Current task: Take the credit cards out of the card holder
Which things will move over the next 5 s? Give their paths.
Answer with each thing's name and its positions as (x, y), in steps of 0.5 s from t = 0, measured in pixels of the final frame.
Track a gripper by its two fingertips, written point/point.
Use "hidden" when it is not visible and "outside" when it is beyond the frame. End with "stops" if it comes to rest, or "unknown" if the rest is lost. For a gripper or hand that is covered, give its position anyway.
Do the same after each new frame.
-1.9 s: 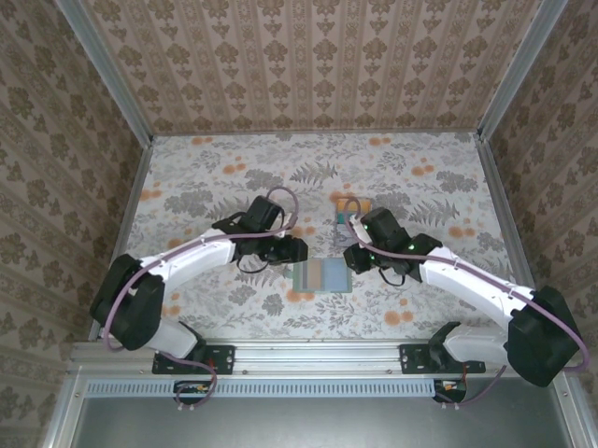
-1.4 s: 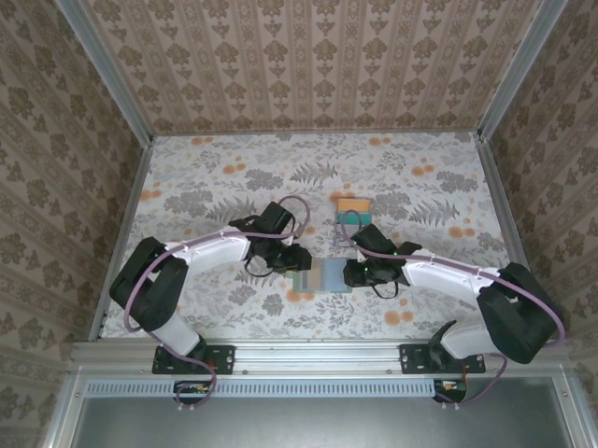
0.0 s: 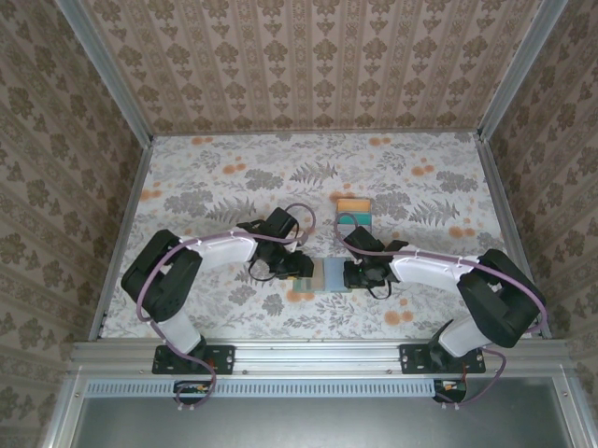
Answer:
robot's left gripper: (301, 277)/(310, 277) (303, 276)/(317, 275) (313, 269)/(325, 269) (325, 266)/(335, 266) (303, 271)/(305, 271) (299, 276)/(300, 276) stops
robot's right gripper: (348, 281)/(354, 281) (348, 282)/(353, 282) (348, 281)/(354, 281) (353, 271)/(359, 272) (331, 263)/(337, 264) (318, 270)/(322, 270) (319, 274)/(323, 274) (318, 275)/(322, 276) (317, 275)/(320, 276) (324, 273)/(324, 274) (322, 271)/(325, 272)

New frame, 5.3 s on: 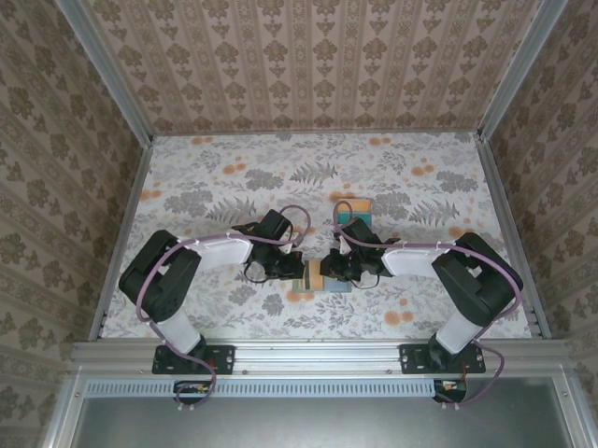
orange credit card: (312, 274) (312, 274) (312, 274) (315, 274) (314, 274) (319, 274) (331, 273) (349, 267) (350, 237) (351, 208) (351, 199)
robot's left gripper: (301, 278)/(301, 278) (302, 278)/(302, 278) (302, 278)/(302, 278) (301, 278)/(301, 278) (301, 278)/(301, 278) (301, 278)/(301, 278) (301, 278)/(301, 278) (301, 277)/(301, 277) (289, 244)/(308, 242) (255, 234)/(283, 229) (248, 239)/(275, 232)
robot's right gripper: (320, 273)/(324, 274) (320, 274)/(323, 275) (321, 275)/(321, 275) (325, 273)/(326, 273) (320, 274)/(323, 275) (324, 272)/(324, 273) (340, 273)/(340, 273) (356, 268)/(357, 268) (363, 219)/(363, 219) (357, 194)/(358, 193) (355, 206)/(356, 206)

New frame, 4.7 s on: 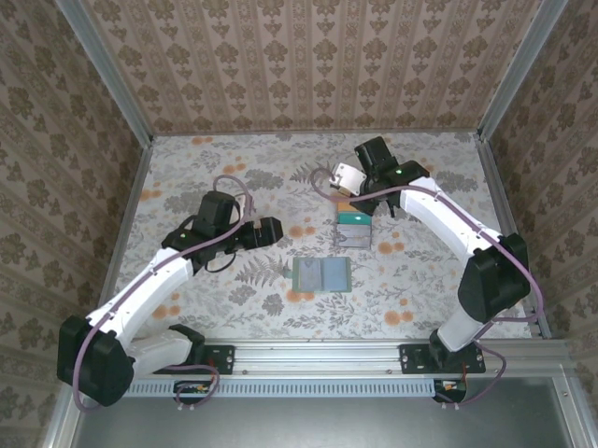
robot's left gripper: (252, 237)/(279, 231) (246, 240)/(274, 233) (245, 242)/(272, 234) (242, 241)/(268, 232) (240, 240)/(266, 231) (240, 242)/(266, 232) (255, 252)/(278, 245) (288, 262)/(301, 260) (296, 273)/(306, 272) (297, 278)/(305, 277) (295, 279)/(302, 278)
robot's right gripper: (356, 197)/(356, 196) (355, 208)/(355, 208) (356, 207)/(356, 206) (357, 209)/(357, 208) (356, 210)/(357, 205) (357, 197)/(360, 188) (359, 183)/(365, 178) (351, 258)/(355, 257) (346, 276)/(349, 276) stops

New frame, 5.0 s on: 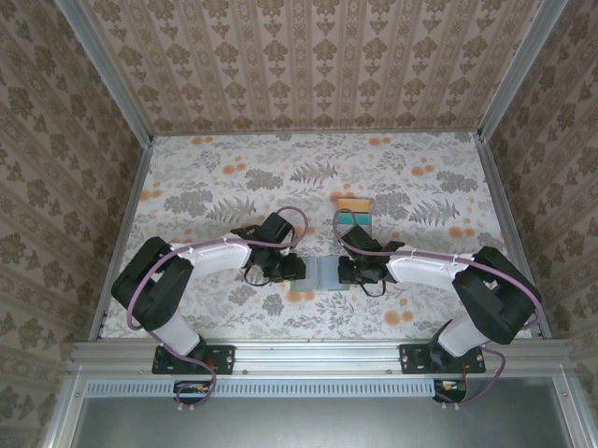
white patterned credit card: (306, 273) (306, 273) (306, 273) (306, 273) (307, 273) (310, 273) (318, 272) (327, 272) (323, 271) (318, 271) (309, 271)
robot's left gripper: (294, 279)/(302, 278) (299, 277)/(313, 276) (300, 275)/(312, 274) (295, 277)/(307, 276) (295, 280)/(307, 280) (299, 276)/(312, 276) (311, 271)/(324, 270) (316, 268)/(328, 268) (296, 274)/(306, 273) (297, 273)/(306, 272) (289, 269)/(297, 267)
robot's right gripper: (343, 275)/(345, 276) (342, 275)/(345, 276) (342, 276)/(345, 276) (342, 276)/(345, 276) (342, 276)/(345, 276) (342, 276)/(345, 276) (342, 276)/(345, 276) (342, 275)/(345, 276) (336, 273)/(340, 273) (316, 268)/(319, 268) (315, 270)/(319, 270)

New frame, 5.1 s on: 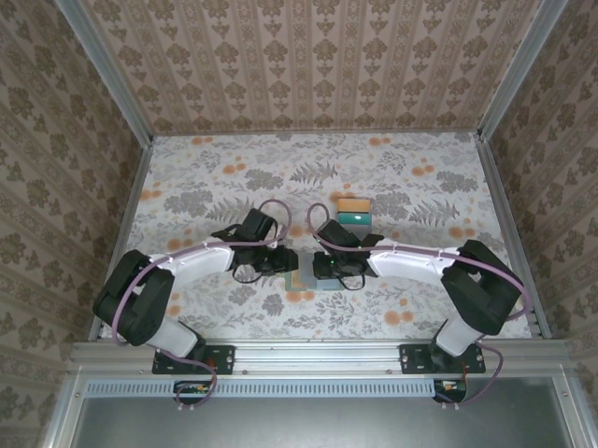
robot's left gripper: (289, 269)/(297, 267) (289, 264)/(295, 263) (293, 275)/(299, 274) (292, 278)/(299, 277) (300, 277)/(307, 276) (294, 274)/(302, 273) (291, 276)/(299, 276) (290, 279)/(299, 279) (294, 280)/(304, 279) (296, 280)/(309, 279) (300, 277)/(312, 276)
robot's right gripper: (317, 270)/(322, 270) (332, 272)/(336, 272) (336, 275)/(340, 275) (337, 276)/(341, 276) (337, 276)/(341, 276) (339, 273)/(344, 273) (343, 276)/(347, 276) stops

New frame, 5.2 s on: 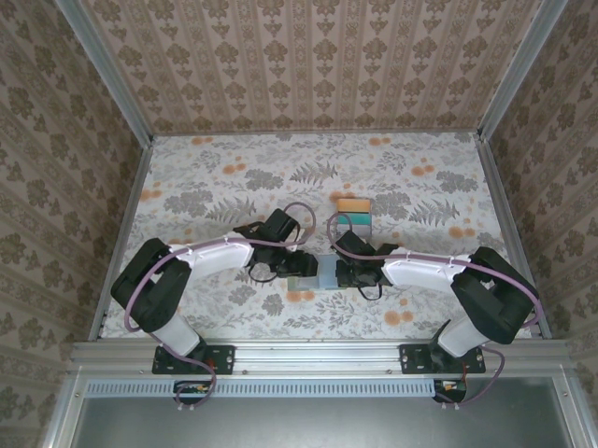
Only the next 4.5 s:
robot's left gripper: (302, 274)/(315, 274) (318, 268)/(330, 268) (314, 270)/(323, 270) (288, 276)/(289, 276) (288, 277)/(288, 277) (292, 277)/(292, 277) stops
robot's right gripper: (343, 277)/(347, 277) (354, 272)/(359, 272) (354, 268)/(359, 269) (319, 266)/(323, 266) (314, 272)/(319, 273) (314, 272)/(319, 273) (313, 273)/(318, 274) (315, 273)/(316, 273) (324, 271)/(324, 271) (316, 271)/(320, 272)

